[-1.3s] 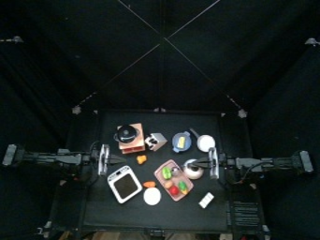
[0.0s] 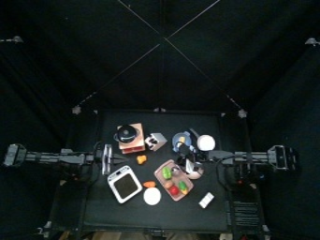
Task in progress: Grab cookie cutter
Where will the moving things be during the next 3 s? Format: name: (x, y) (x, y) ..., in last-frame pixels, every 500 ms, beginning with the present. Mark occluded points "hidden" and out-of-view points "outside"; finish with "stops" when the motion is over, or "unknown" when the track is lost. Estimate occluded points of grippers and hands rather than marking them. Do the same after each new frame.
robot's right gripper: (178, 161) (177, 166) (176, 168) (175, 170) (174, 170) stops

